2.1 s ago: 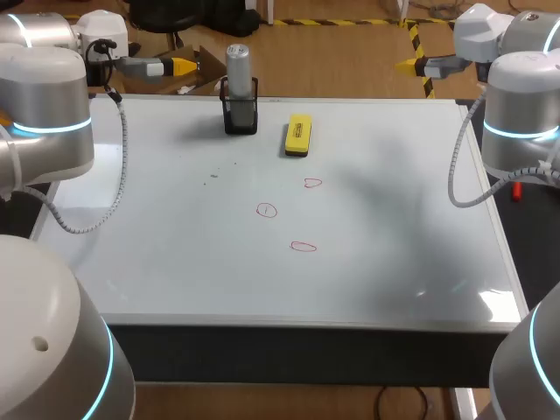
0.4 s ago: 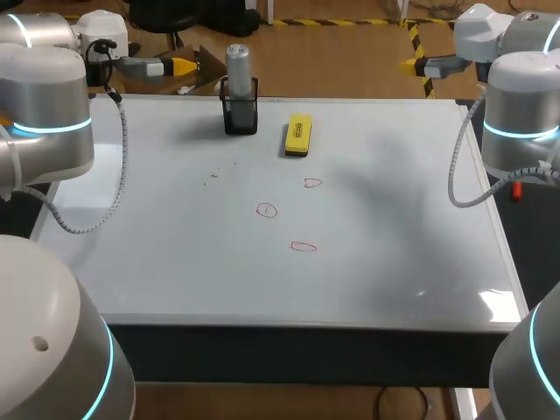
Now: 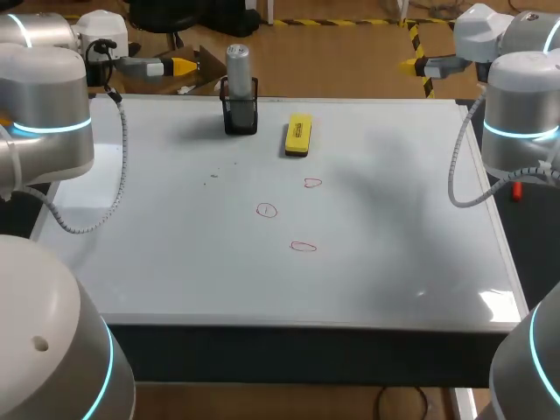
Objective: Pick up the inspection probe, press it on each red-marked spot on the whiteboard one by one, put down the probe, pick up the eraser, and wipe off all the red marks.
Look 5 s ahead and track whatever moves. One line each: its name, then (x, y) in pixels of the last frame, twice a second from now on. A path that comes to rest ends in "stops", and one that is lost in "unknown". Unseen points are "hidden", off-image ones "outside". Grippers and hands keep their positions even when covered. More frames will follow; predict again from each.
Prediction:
robot's left gripper: (164, 55) (164, 55) (164, 55) (164, 55) (164, 55) (164, 55) (173, 50) (189, 50) (215, 58) (234, 62) (246, 64)

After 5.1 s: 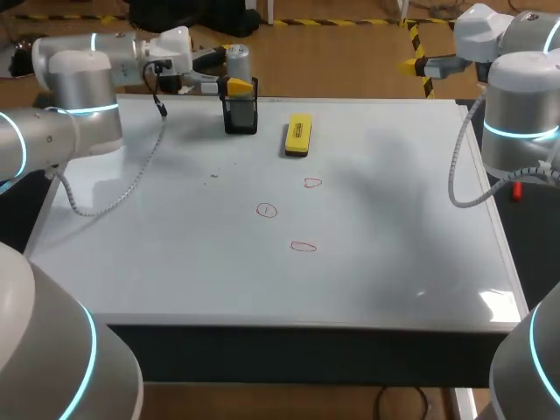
silver cylindrical inspection probe: (240, 87) (240, 87) (241, 88) (239, 72) (237, 55) (224, 43) (196, 39) (176, 59) (166, 87) (167, 106) (171, 112)
robot's left gripper: (248, 65) (253, 70) (252, 71) (250, 60) (248, 38) (242, 16) (207, 6) (183, 35) (173, 65) (176, 87) (181, 90)

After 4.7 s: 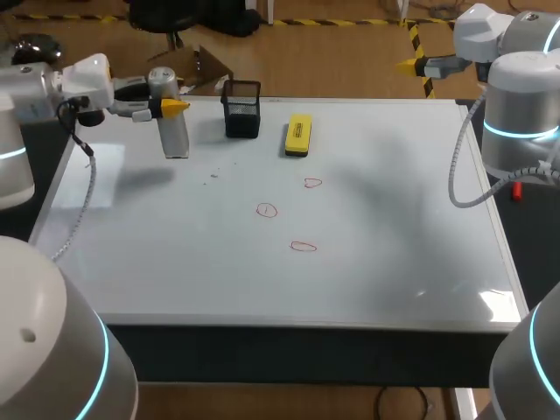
robot's right gripper: (424, 47) (424, 47) (424, 47) (424, 47) (396, 40) (361, 45) (344, 57) (328, 63) (319, 70) (319, 68) (311, 90)

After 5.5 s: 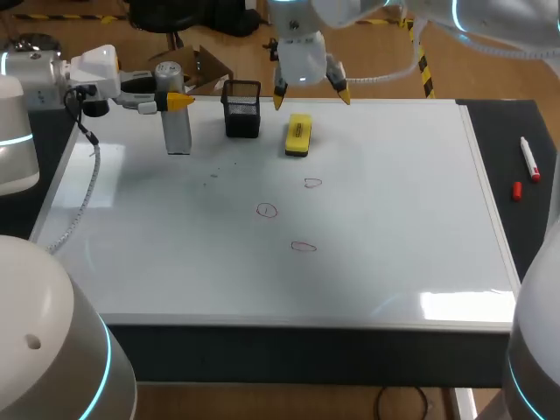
yellow whiteboard eraser: (298, 135) (298, 135) (298, 135) (298, 135) (298, 135) (298, 135) (298, 135) (300, 136) (317, 132) (352, 132) (383, 129)
robot's right gripper: (314, 106) (316, 120) (317, 124) (305, 122) (304, 127) (304, 127) (301, 130) (304, 129) (321, 125) (354, 124) (392, 123)

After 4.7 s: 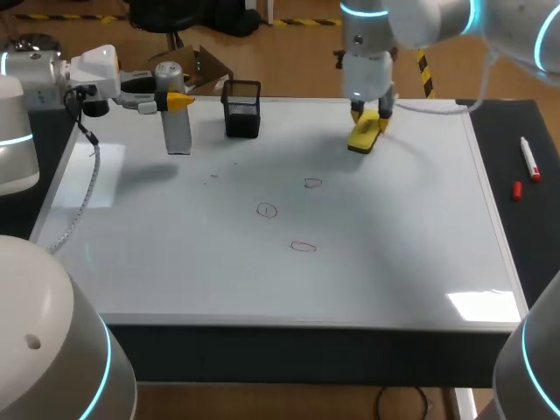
silver cylindrical inspection probe: (174, 108) (174, 108) (174, 108) (174, 108) (183, 113) (217, 136) (243, 158) (256, 167) (259, 168) (262, 170) (248, 146)
yellow whiteboard eraser: (366, 131) (395, 127) (406, 126) stops
robot's left gripper: (184, 86) (184, 86) (184, 86) (184, 86) (191, 86) (229, 115) (256, 139) (272, 148) (274, 151) (273, 149) (262, 127)
robot's right gripper: (372, 125) (402, 121) (415, 120) stops

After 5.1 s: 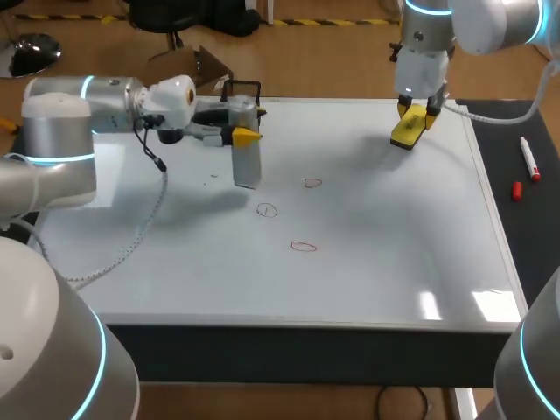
silver cylindrical inspection probe: (245, 142) (209, 116) (190, 108) (184, 108) stops
yellow whiteboard eraser: (410, 127) (410, 127) (410, 127) (410, 127) (395, 131) (357, 145) (320, 159) (290, 175) (263, 191) (247, 203) (251, 207)
robot's left gripper: (256, 121) (219, 95) (196, 85) (192, 86) stops
robot's right gripper: (417, 120) (417, 120) (417, 120) (417, 120) (403, 123) (358, 137) (321, 150) (280, 167) (252, 183) (245, 194) (251, 200)

